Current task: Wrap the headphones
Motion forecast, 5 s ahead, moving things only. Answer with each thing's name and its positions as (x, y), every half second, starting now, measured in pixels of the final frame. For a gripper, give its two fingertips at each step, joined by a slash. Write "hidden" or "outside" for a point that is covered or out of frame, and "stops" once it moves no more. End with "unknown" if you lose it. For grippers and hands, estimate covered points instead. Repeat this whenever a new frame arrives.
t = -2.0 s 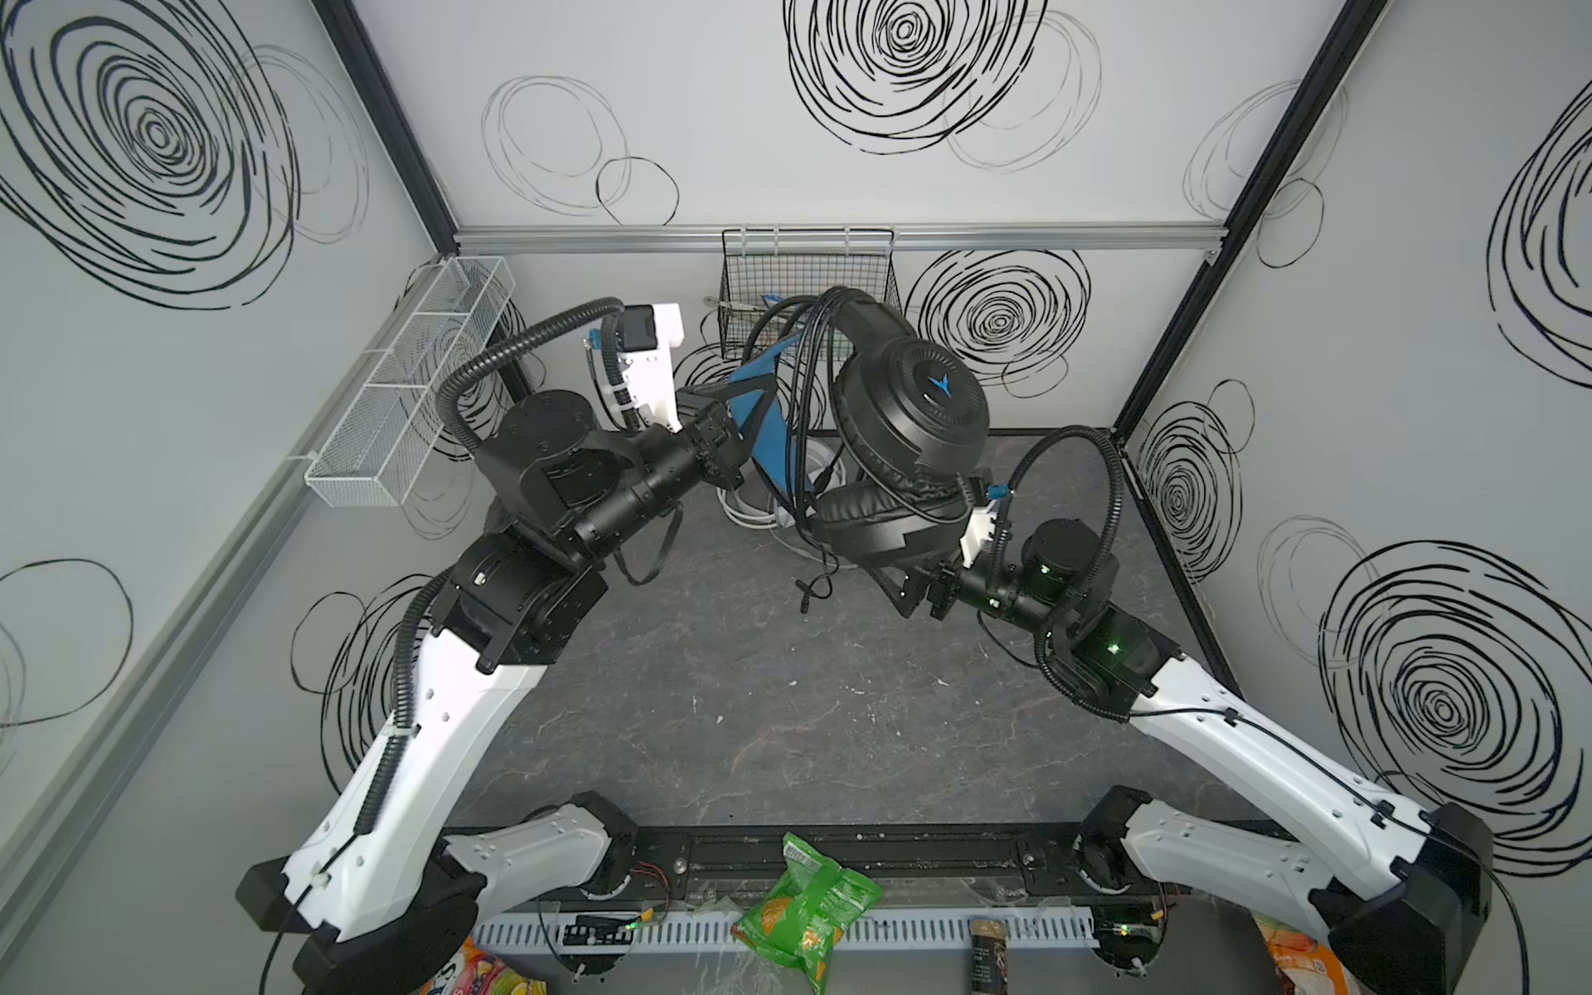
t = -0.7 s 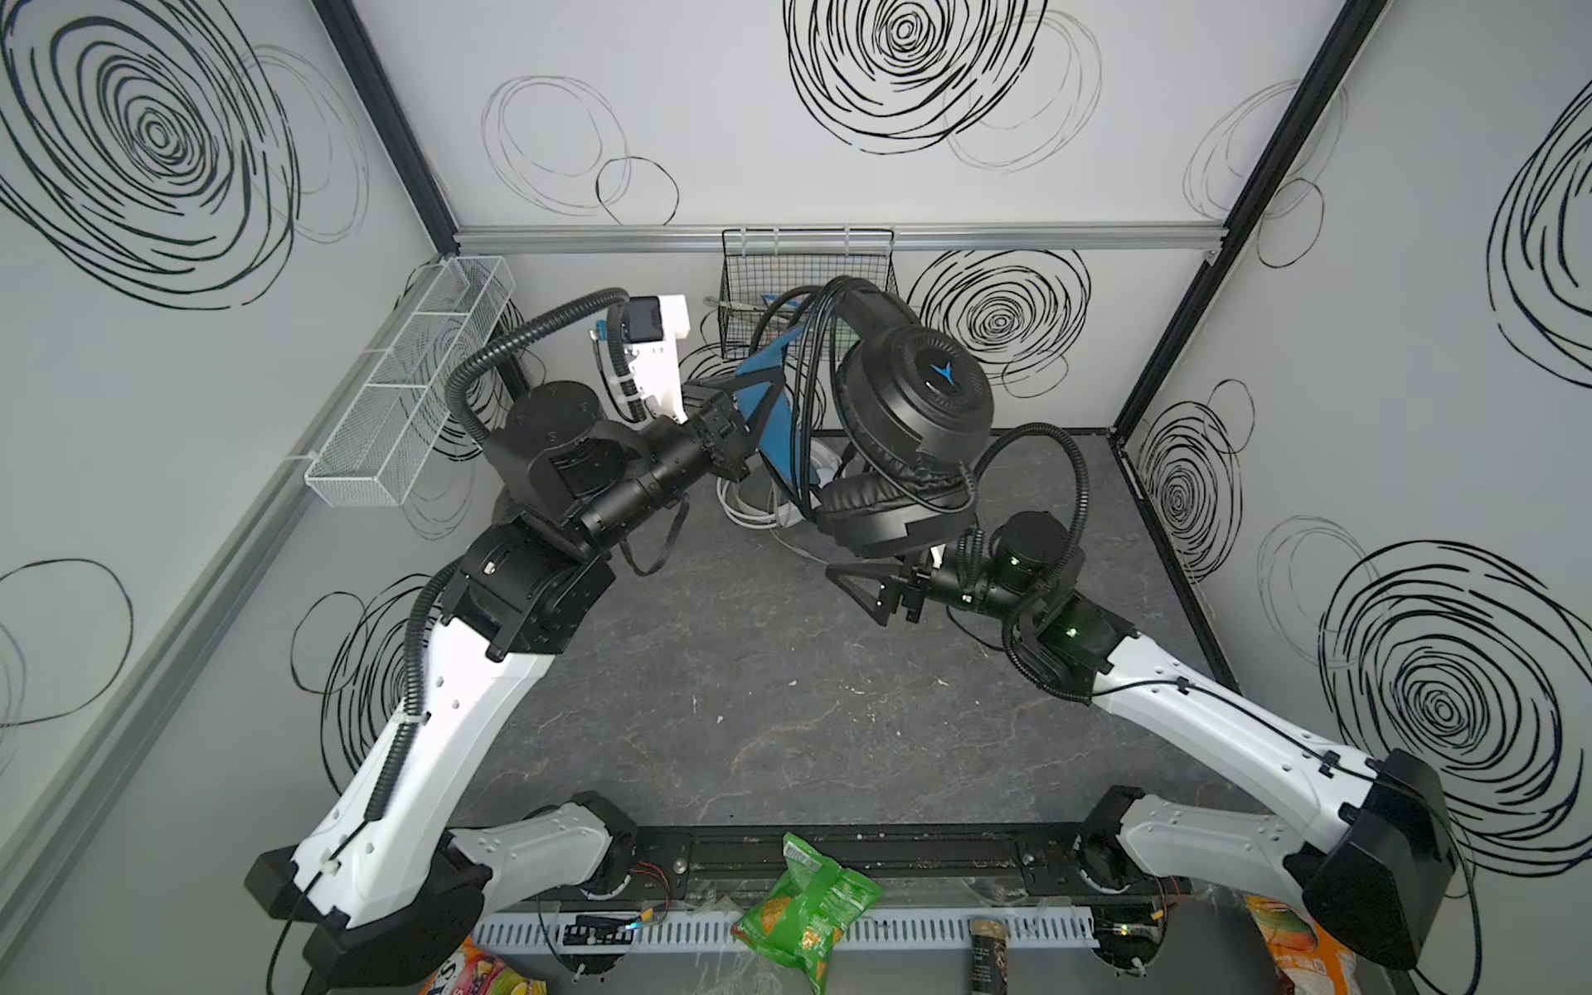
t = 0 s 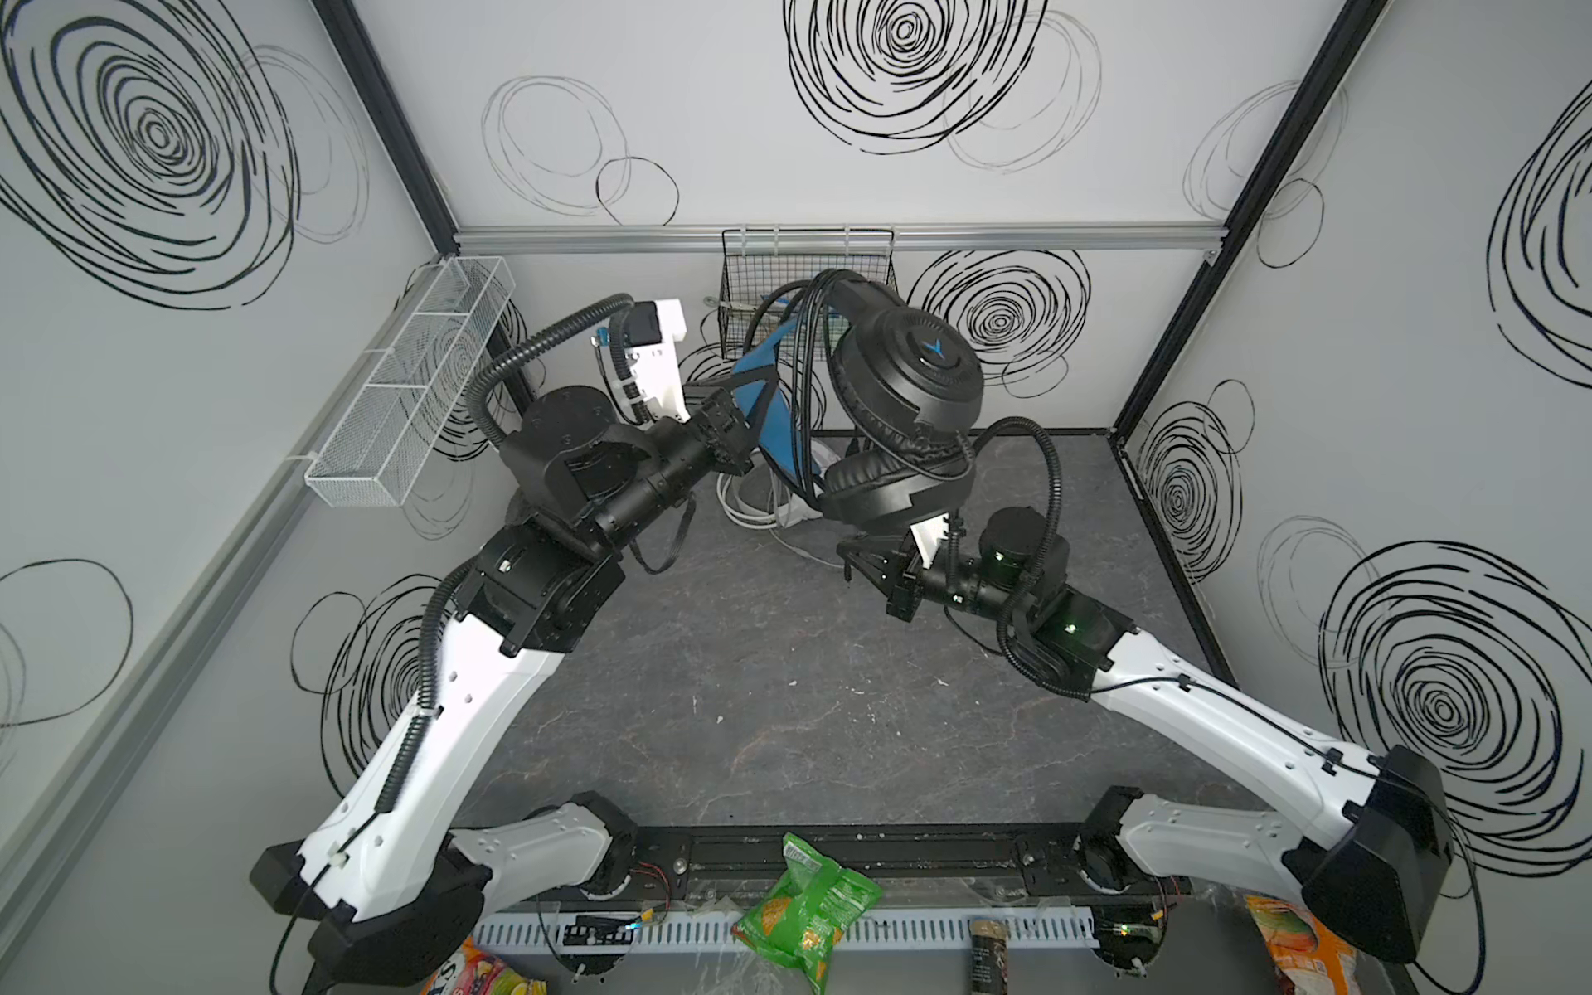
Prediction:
black and blue headphones: (863, 400) (841, 391) (831, 455) (861, 512) (871, 530) (878, 530) (883, 537) (889, 545) (897, 557) (868, 568) (859, 547)
robot's left gripper: (770, 370)/(772, 370) (737, 387)/(740, 386) (733, 442)/(736, 441) (745, 488)/(748, 489) (759, 503)/(762, 504) (771, 516)/(773, 517) (778, 524)/(781, 524) (786, 536)/(788, 536) (792, 546)/(794, 546) (777, 557)/(780, 557) (770, 532)/(773, 532)
robot's right gripper: (838, 547)/(839, 547) (804, 638)/(805, 638) (801, 590)/(802, 590) (819, 528)/(819, 528) (845, 537)/(845, 537) (834, 539)/(840, 533) (835, 537)/(856, 518) (838, 552)/(864, 528) (838, 569)/(868, 541) (853, 596)/(881, 566) (932, 607)/(972, 563)

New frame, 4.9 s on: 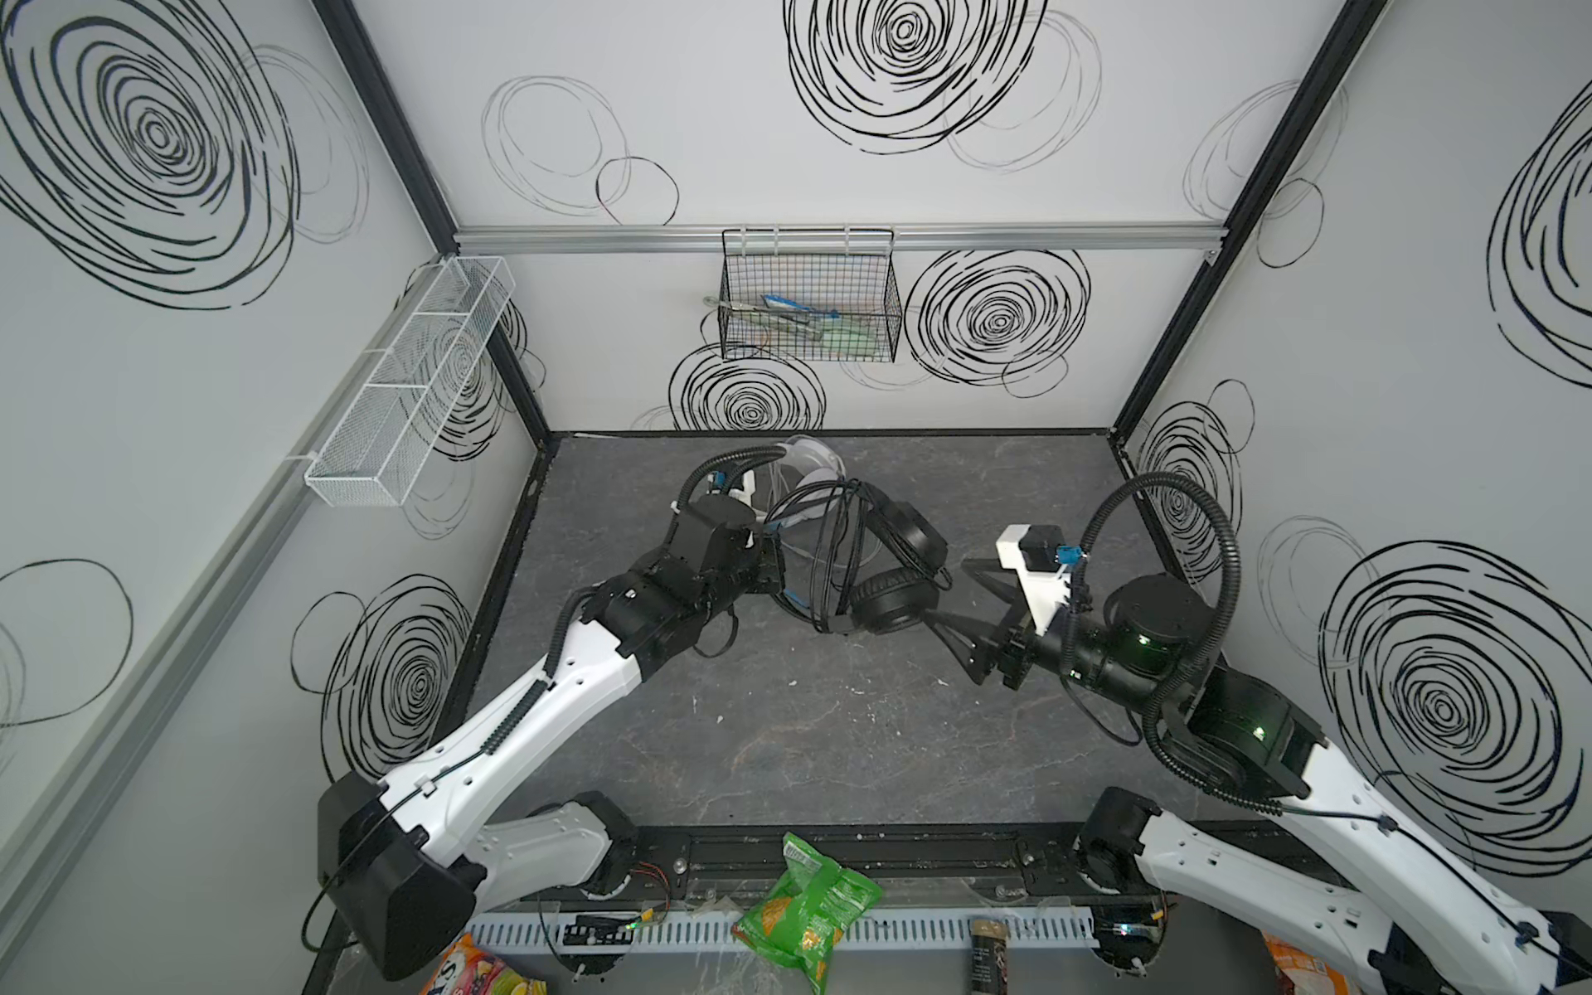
black and blue headphones: (858, 555) (861, 515) (876, 517) (885, 519) (891, 517) (889, 515) (864, 492) (854, 462) (872, 525) (850, 560) (806, 569)
robot's left gripper: (773, 541)/(775, 541) (763, 500)/(766, 500) (774, 496)/(777, 496) (785, 496)/(787, 496) (790, 496)/(793, 496) (789, 496)/(792, 496) (750, 469)/(753, 468) (752, 451)/(755, 450) (774, 499)/(777, 499) (747, 523)/(750, 523) (712, 537)/(715, 538)
robot's right gripper: (920, 612)/(957, 565) (932, 610)/(978, 576) (876, 596)/(914, 566) (860, 602)/(893, 580) (840, 574)/(870, 559) (843, 574)/(858, 566) (852, 596)/(852, 596) (878, 590)/(878, 590) (935, 546)/(936, 546) (972, 517)/(972, 517) (1005, 443)/(1006, 443)

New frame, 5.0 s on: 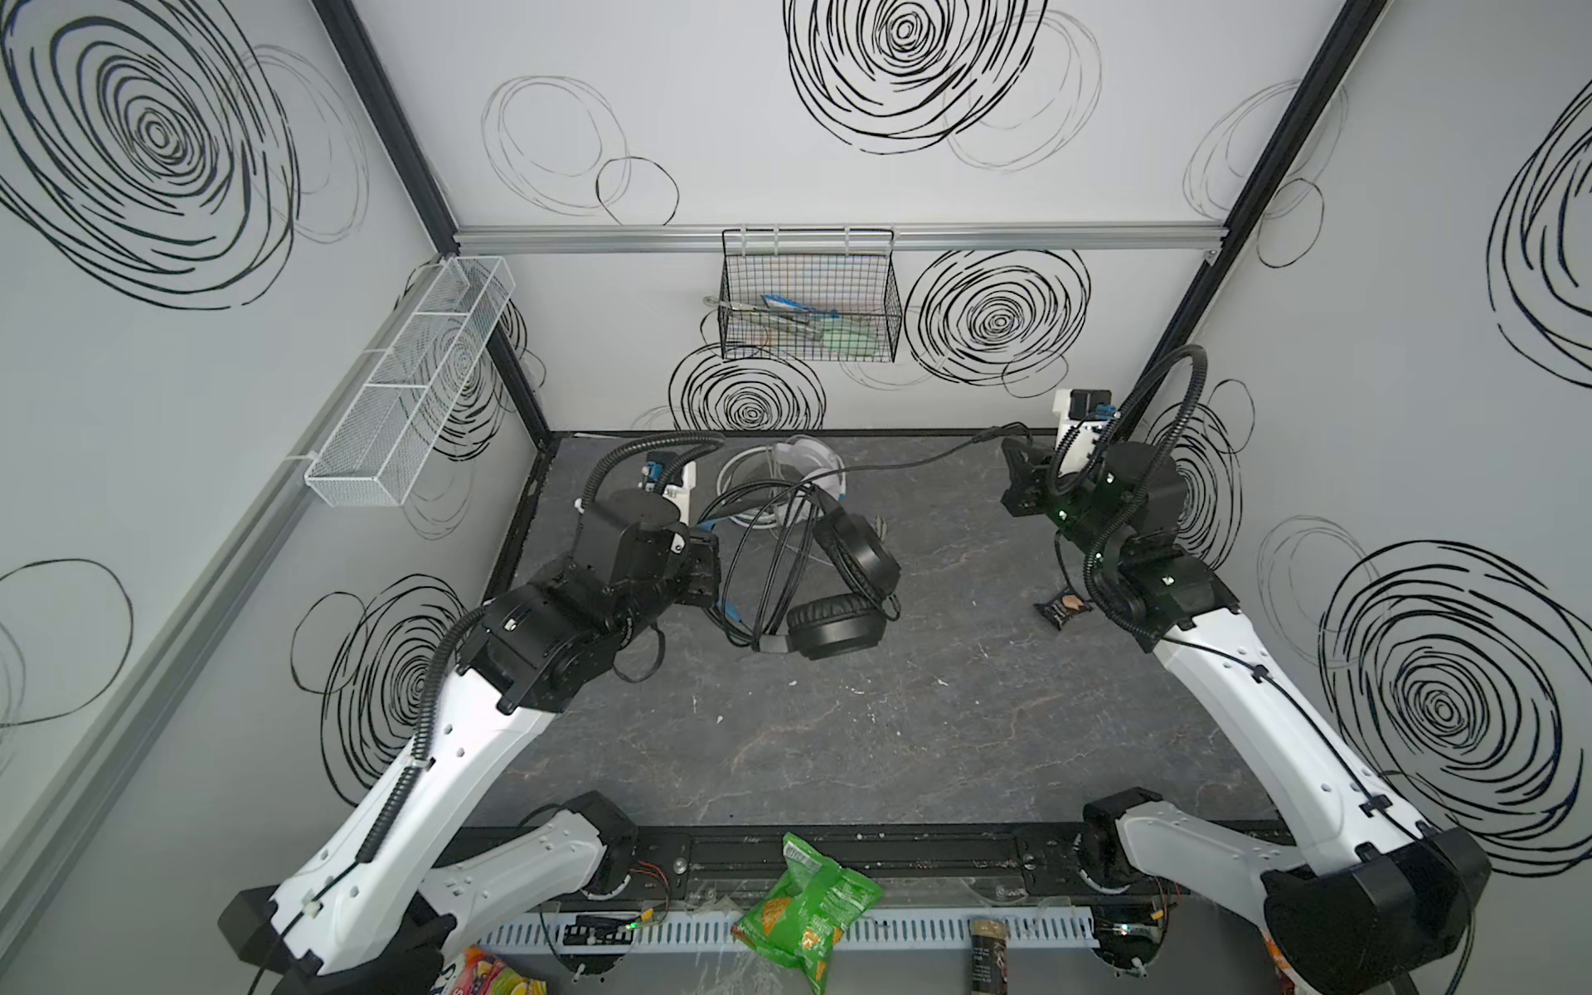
black and blue headphones: (803, 570) (779, 574) (774, 591) (793, 605) (813, 626) (829, 614) (838, 548) (820, 469) (801, 389) (794, 400) (789, 420)
robot's left gripper: (706, 537)/(709, 537) (673, 539)/(676, 539) (674, 552)/(677, 552) (704, 546)/(707, 547) (727, 552)/(730, 553) (735, 537)/(738, 539) (743, 477)/(747, 479) (726, 393)/(729, 394) (683, 375)/(686, 374) (686, 412)/(689, 411) (692, 433)/(695, 432)
robot's right gripper: (1008, 439)/(1009, 439) (1034, 426)/(1035, 426) (1039, 356)/(1041, 356) (1000, 310)/(1001, 310) (1019, 301)/(1020, 300) (1012, 334)/(1013, 334) (952, 388)/(953, 388) (882, 442)/(883, 442) (834, 501)/(835, 501) (794, 552)/(795, 551) (765, 571)/(766, 570)

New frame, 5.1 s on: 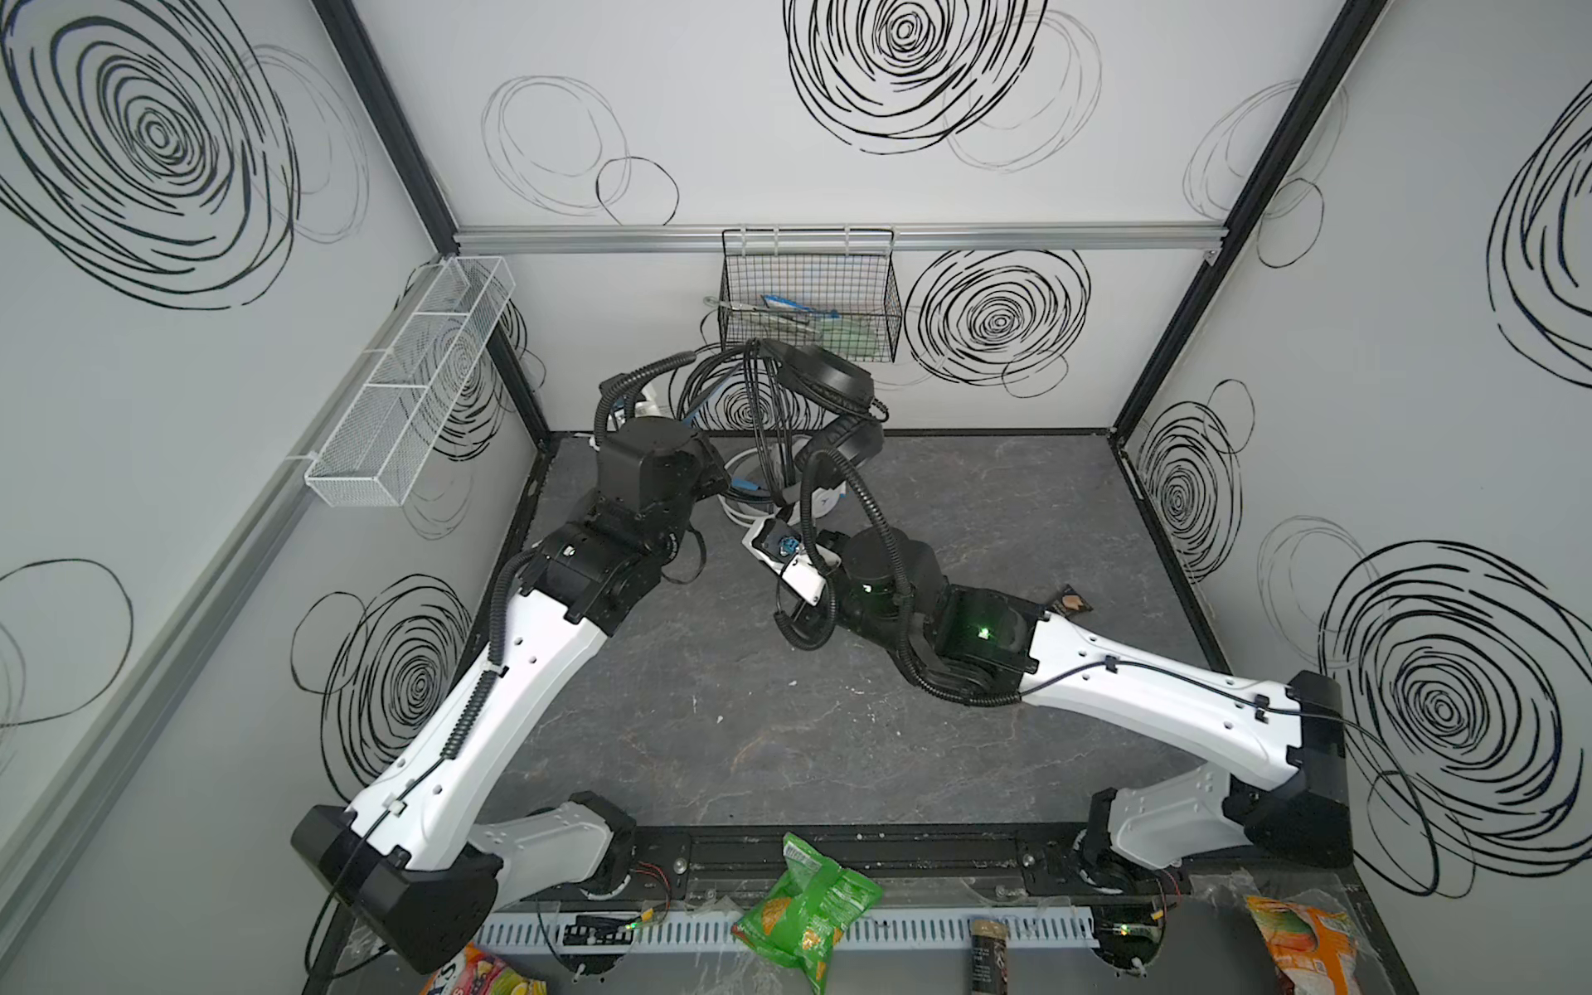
black and blue headphones: (789, 423) (799, 468) (827, 510) (845, 510) (858, 518) (864, 526) (869, 534) (873, 542) (885, 549) (894, 554) (888, 563)
robot's left gripper: (691, 435)/(693, 434) (694, 476)/(696, 475) (715, 503)/(717, 503) (728, 504)/(731, 504) (751, 521)/(754, 521) (762, 533)/(765, 533) (765, 539)/(767, 539) (772, 548)/(775, 548) (781, 552)/(784, 552) stops
robot's right gripper: (764, 561)/(764, 561) (771, 533)/(771, 532) (798, 524)/(798, 523) (817, 521)/(817, 520) (818, 521)/(830, 508) (821, 518)/(849, 488) (819, 529)/(856, 491) (823, 547)/(867, 503) (827, 558)/(876, 513) (837, 552)/(888, 513) (842, 547)/(890, 506)

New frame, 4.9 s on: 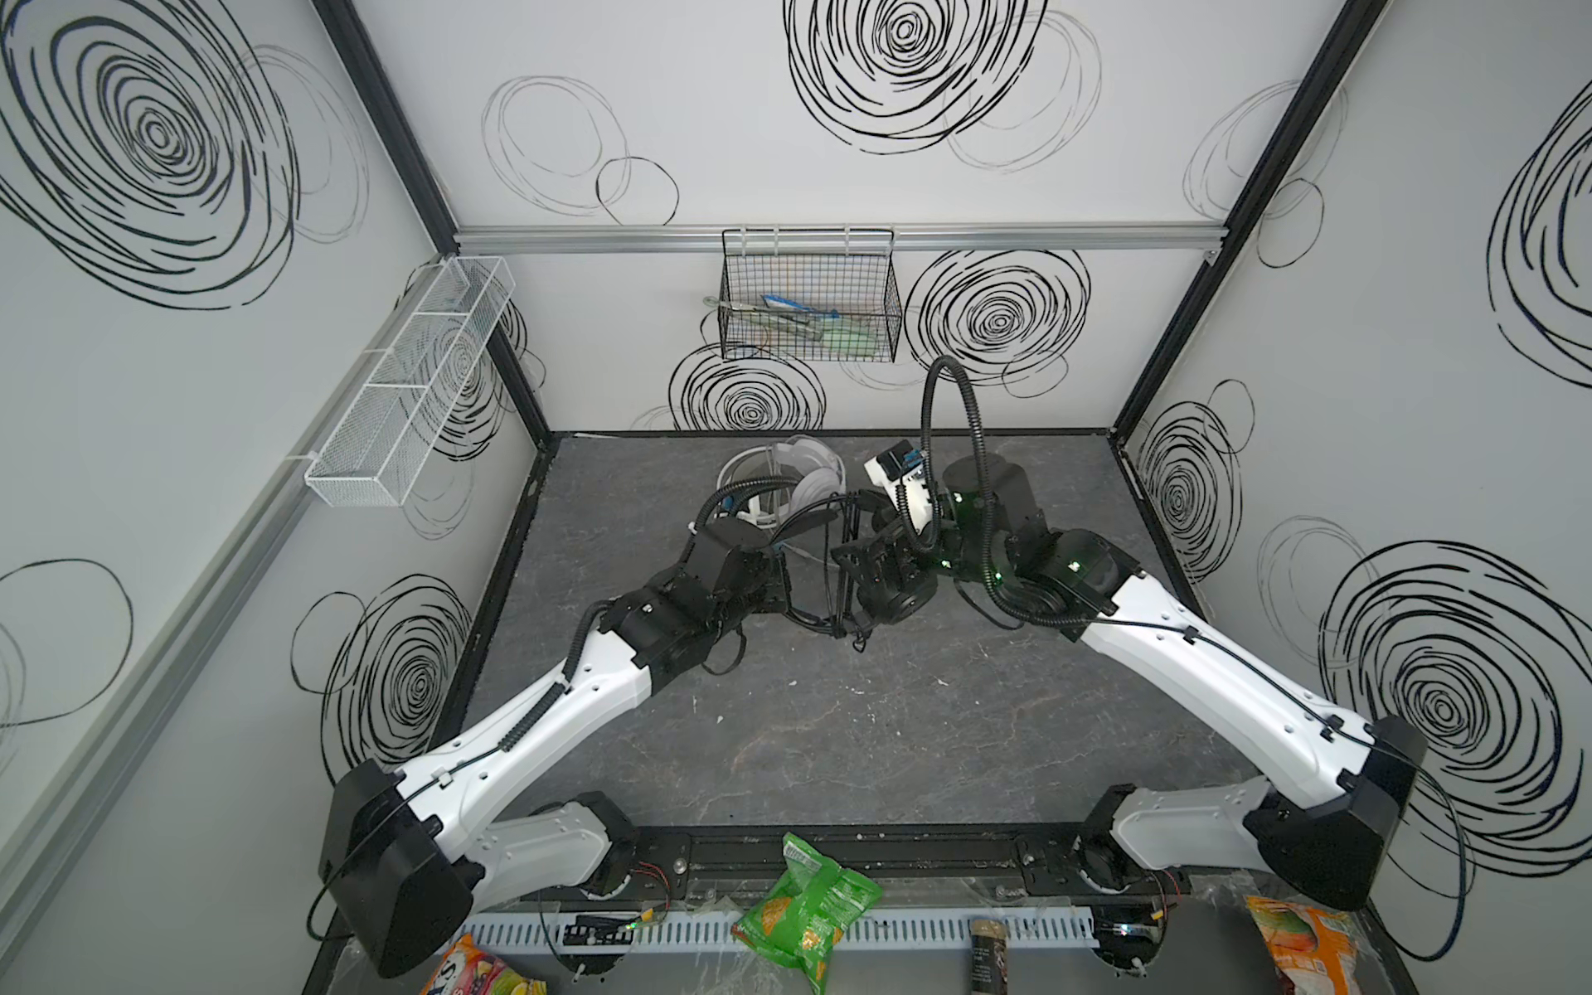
black and blue headphones: (891, 557) (877, 587) (928, 547) (942, 524) stops
robot's left gripper: (777, 563)/(779, 562) (791, 581)/(794, 580) (854, 538)/(857, 538) (898, 515)/(900, 515) (894, 510)/(909, 504) (879, 512)/(920, 499) (846, 507)/(905, 503) (646, 576)/(710, 570) (593, 598)/(656, 587) (594, 591)/(655, 578) (607, 579)/(668, 571)
robot's right gripper: (838, 550)/(887, 511) (903, 493)/(962, 453) (983, 437)/(1057, 420) (996, 449)/(1071, 433) (987, 457)/(1062, 440) (988, 455)/(1063, 440) (1041, 499)/(1112, 510) (1035, 561)/(1096, 577) (1023, 535)/(1081, 546) (1035, 551)/(1094, 561) (1027, 565)/(1085, 570)

